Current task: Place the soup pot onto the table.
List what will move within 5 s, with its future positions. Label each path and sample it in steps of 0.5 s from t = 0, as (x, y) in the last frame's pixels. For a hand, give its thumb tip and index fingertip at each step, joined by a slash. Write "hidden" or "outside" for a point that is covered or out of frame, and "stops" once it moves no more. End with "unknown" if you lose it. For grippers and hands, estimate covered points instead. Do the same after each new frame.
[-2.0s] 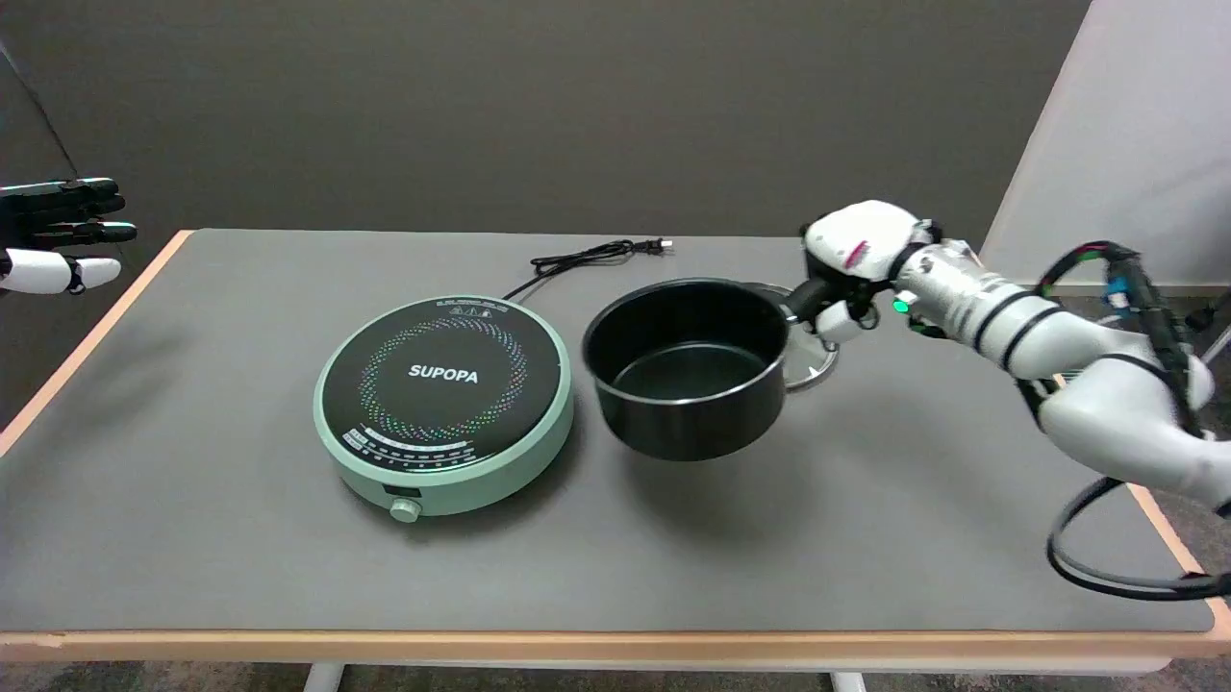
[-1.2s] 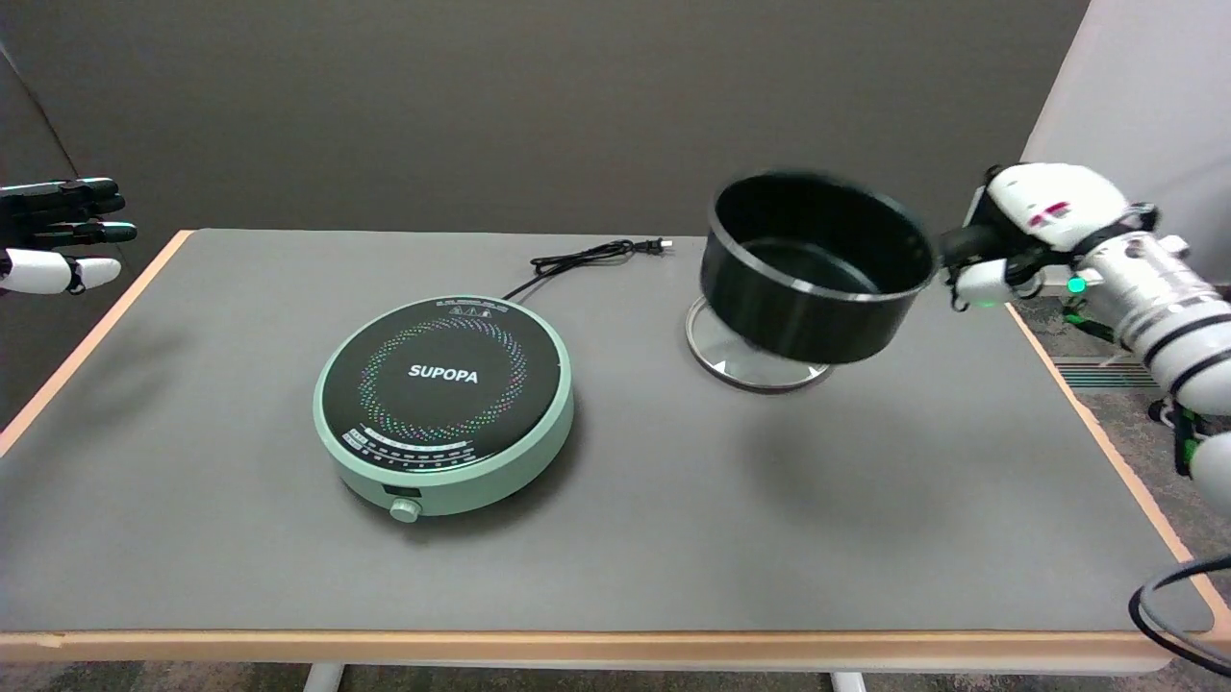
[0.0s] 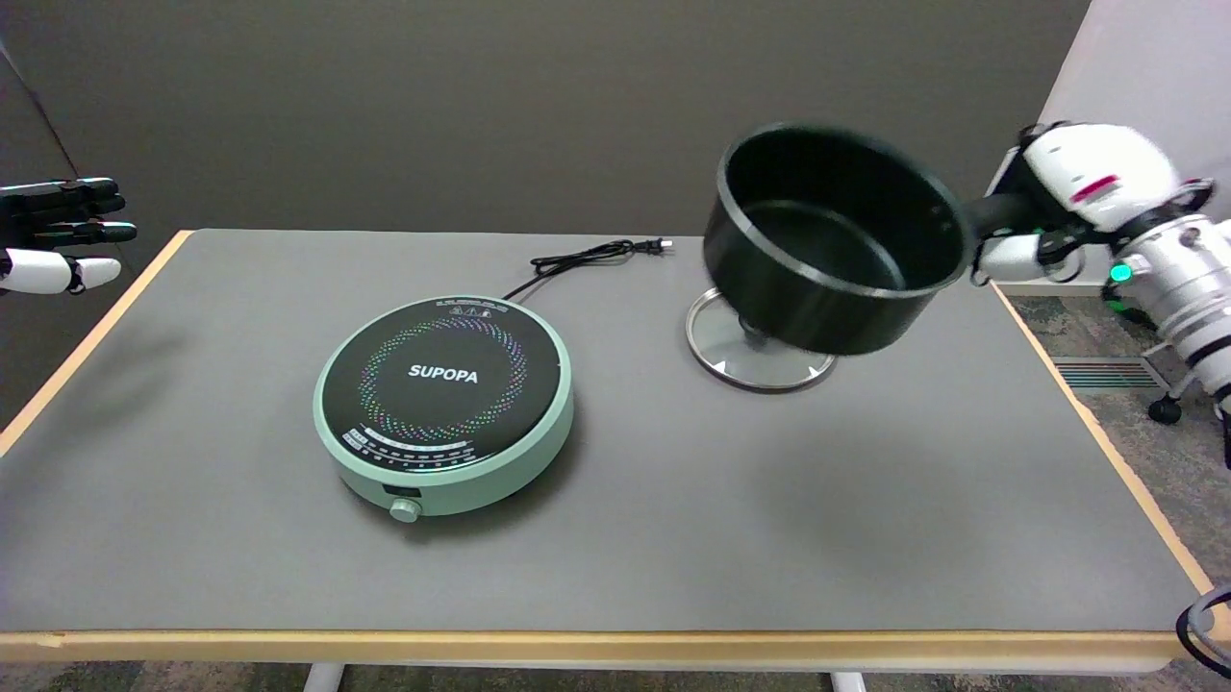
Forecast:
black soup pot with long handle: (848, 236) (791, 334) (766, 393) (750, 429) (741, 439) (734, 444) (735, 446) (754, 446) (790, 446) (804, 449) (819, 451)
right robot hand: (981, 256)/(1006, 223) (920, 325)/(935, 295) (893, 381)/(907, 354) (875, 418)/(893, 391) (864, 431)/(883, 406) (855, 441)/(877, 416) (855, 446)/(879, 421) (875, 450)/(902, 425) (909, 460)/(942, 435) (925, 473)/(962, 450) (940, 485)/(981, 465)

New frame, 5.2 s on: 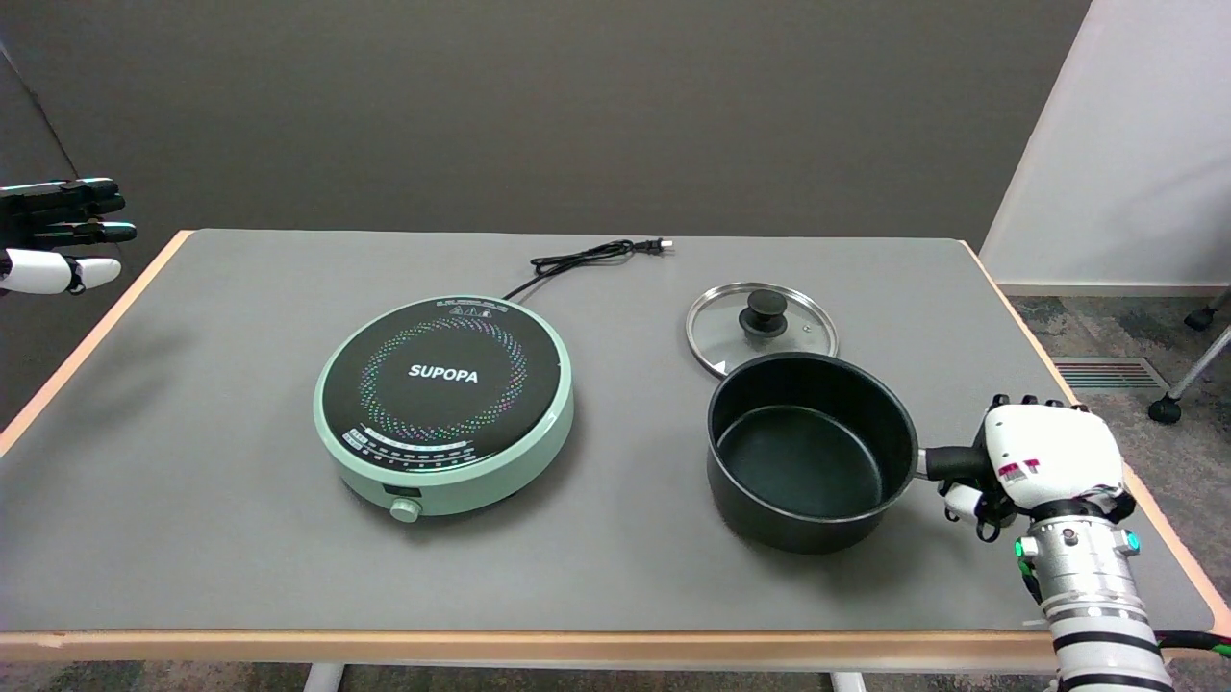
right robot hand: (946, 490)/(989, 471) (945, 498)/(991, 479) (942, 500)/(991, 482) (937, 500)/(986, 482) (935, 503)/(981, 487) (935, 502)/(978, 487) (930, 506)/(975, 477) (932, 528)/(971, 433) (940, 538)/(971, 360) (949, 452)/(1003, 255) (969, 333)/(1085, 160)

